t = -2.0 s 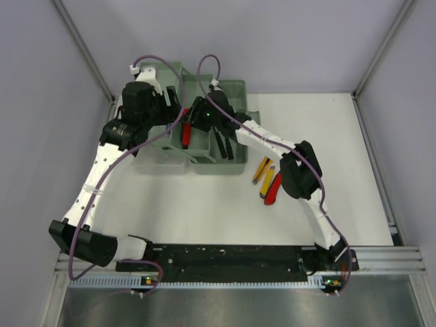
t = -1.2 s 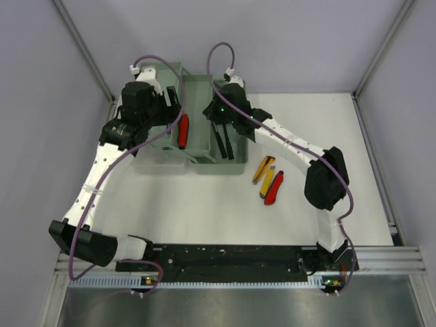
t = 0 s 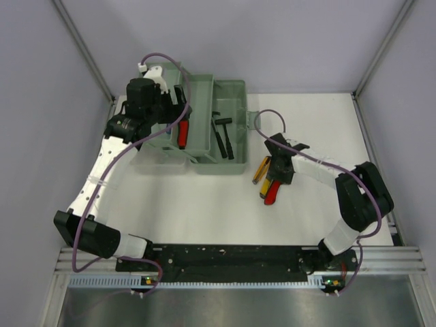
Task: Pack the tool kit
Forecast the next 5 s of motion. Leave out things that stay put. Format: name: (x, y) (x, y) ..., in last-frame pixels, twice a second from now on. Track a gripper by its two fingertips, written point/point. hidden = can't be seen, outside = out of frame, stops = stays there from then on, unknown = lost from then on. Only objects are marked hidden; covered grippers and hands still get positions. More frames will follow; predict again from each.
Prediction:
red utility knife: (274, 188) (273, 177) (273, 164) (234, 122) (204, 116) (195, 121) (194, 123) stops
robot's left gripper: (168, 111)/(190, 109) (168, 111)/(190, 109) (168, 111)/(190, 109) (167, 111)/(189, 108) (159, 107)/(181, 103) (158, 107)/(181, 103) (157, 107)/(180, 103) (157, 107)/(180, 103) (159, 107)/(182, 104) (175, 108)/(195, 107) (176, 107)/(196, 107)
robot's right gripper: (272, 180)/(281, 182) (274, 183)/(281, 186) (276, 164)/(279, 165) (235, 103)/(240, 104) (193, 111)/(197, 111) (190, 116)/(195, 116) (188, 118)/(192, 119) (184, 116)/(196, 118) (209, 101)/(222, 103) (266, 155)/(279, 159) (266, 179)/(276, 181)

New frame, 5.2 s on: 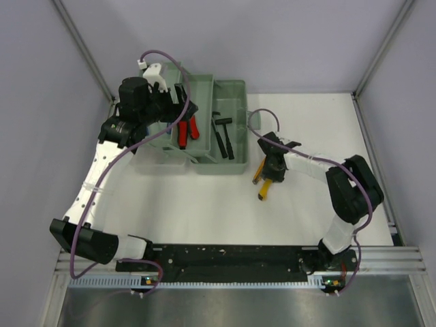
yellow utility knife: (266, 185) (268, 182) (266, 162) (241, 124) (209, 122) (202, 121) stops
orange and black utility knife: (263, 170) (263, 170) (263, 170) (263, 170) (263, 170) (263, 170) (263, 170) (263, 170) (263, 170) (263, 168) (262, 160)
robot's right gripper: (266, 178)/(273, 180) (269, 179)/(271, 179) (270, 149)/(271, 150) (239, 108)/(240, 108) (199, 109)/(200, 109) (201, 114)/(204, 114) (203, 114)/(211, 114) (254, 122)/(266, 125) (264, 151)/(278, 156) (264, 162)/(275, 166) (267, 157)/(268, 158)

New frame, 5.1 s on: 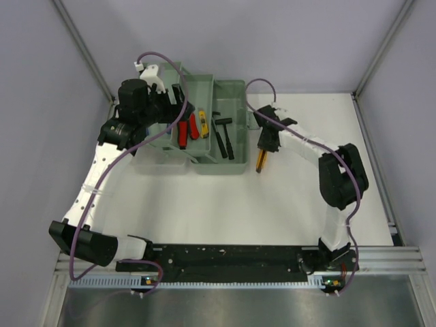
red utility knife with black tip: (183, 131) (183, 131) (183, 131) (183, 131) (183, 131) (183, 131) (183, 131) (183, 131) (183, 131) (187, 130) (193, 128)
orange and black utility knife: (262, 157) (239, 102) (226, 107) (213, 112) (206, 114) (206, 114) (206, 114) (206, 114) (206, 114) (208, 113) (214, 111)
robot's left gripper: (172, 108)/(193, 107) (170, 105)/(191, 104) (165, 106)/(186, 104) (162, 106)/(184, 105) (149, 104)/(170, 99) (111, 107)/(126, 94) (115, 124)/(124, 115) (132, 128)/(140, 123) (138, 133)/(139, 132) (139, 130)/(139, 130) (135, 116)/(135, 116)
robot's right gripper: (265, 148)/(267, 149) (240, 89)/(244, 90) (201, 102)/(204, 102) (198, 100)/(207, 100) (201, 96)/(214, 96) (259, 97)/(272, 100) (266, 114)/(277, 118) (266, 121)/(275, 126) (265, 126)/(274, 131) (262, 143)/(268, 147) (250, 148)/(256, 152)

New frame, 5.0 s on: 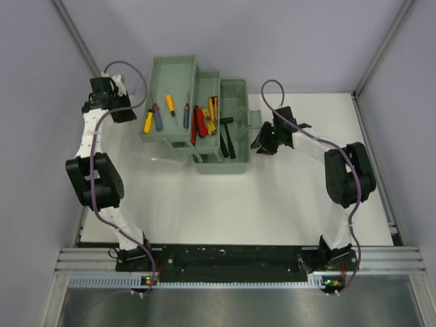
red utility knife: (200, 121) (206, 122) (212, 123) hidden hidden hidden hidden hidden hidden hidden hidden
yellow utility knife: (208, 121) (213, 122) (217, 123) (209, 128) (207, 130) hidden hidden hidden hidden hidden hidden
orange and black utility knife: (213, 111) (217, 112) (221, 112) (212, 117) (208, 120) hidden hidden hidden hidden hidden hidden
green toolbox with clear lid: (193, 117) (197, 117) (200, 117) (193, 120) (188, 123) (188, 126) (189, 129) stops
robot's left gripper: (135, 117)/(135, 117) (138, 108)/(138, 108) (147, 99)/(147, 99) (150, 94)/(150, 94) (157, 96)/(157, 96) (173, 94)/(181, 96) (213, 93)/(233, 97) (170, 88)/(189, 85) (144, 120)/(158, 110) (150, 127)/(161, 116) (153, 128)/(163, 117)
robot's right gripper: (251, 148)/(257, 152) (248, 149)/(254, 152) (247, 149)/(252, 153) (235, 154)/(240, 157) (229, 157)/(233, 161) (226, 157)/(230, 162) (218, 157)/(222, 161) (231, 154)/(238, 162) (227, 129)/(229, 141) (227, 120)/(226, 134) (221, 122)/(220, 135)

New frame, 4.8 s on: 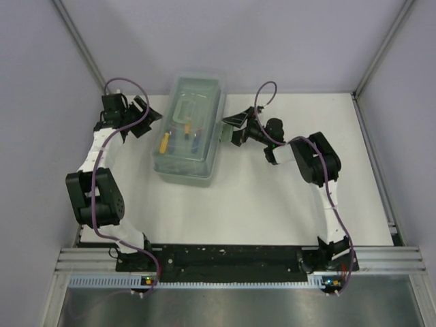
green toolbox with clear lid: (189, 130) (190, 130) (190, 130) (190, 130) (190, 130) (190, 130) (190, 130) (191, 130) (194, 131) (197, 131) (199, 131)
robot's left gripper: (152, 127)/(162, 116) (153, 128)/(163, 117) (154, 129)/(163, 118) (154, 129)/(164, 118) (155, 130)/(164, 120) (155, 130)/(164, 120) (155, 130)/(164, 120) (156, 131)/(165, 120) (158, 132)/(167, 121) (161, 132)/(170, 122) (165, 132)/(173, 121)
robot's right gripper: (222, 120)/(222, 133) (219, 125)/(221, 139) (219, 126)/(224, 137) (221, 130)/(225, 136) (220, 127)/(226, 135) (219, 124)/(225, 131) (219, 126)/(220, 127) (220, 131)/(220, 131) (228, 124)/(237, 135) (230, 121)/(237, 132) (229, 116)/(229, 130)

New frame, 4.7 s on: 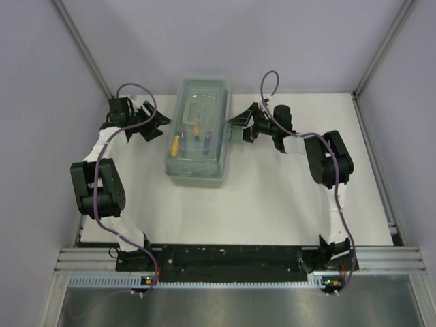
green toolbox with clear lid: (199, 131) (200, 132) (201, 133) (201, 133) (201, 133) (201, 133) (200, 133) (205, 134) (212, 135) (216, 136) (216, 136)
robot's left gripper: (164, 132)/(172, 121) (167, 131)/(175, 121) (168, 131)/(177, 121) (168, 131)/(178, 121) (169, 131)/(178, 121) (168, 131)/(178, 121) (168, 131)/(178, 121) (168, 131)/(178, 121) (179, 134)/(189, 125) stops
robot's right gripper: (228, 122)/(232, 134) (230, 118)/(230, 132) (231, 119)/(235, 135) (231, 124)/(236, 135) (231, 122)/(236, 132) (233, 128)/(234, 131) (232, 129)/(234, 133) (232, 127)/(236, 130) (248, 125)/(251, 128) (248, 124)/(260, 131) (259, 116)/(267, 121)

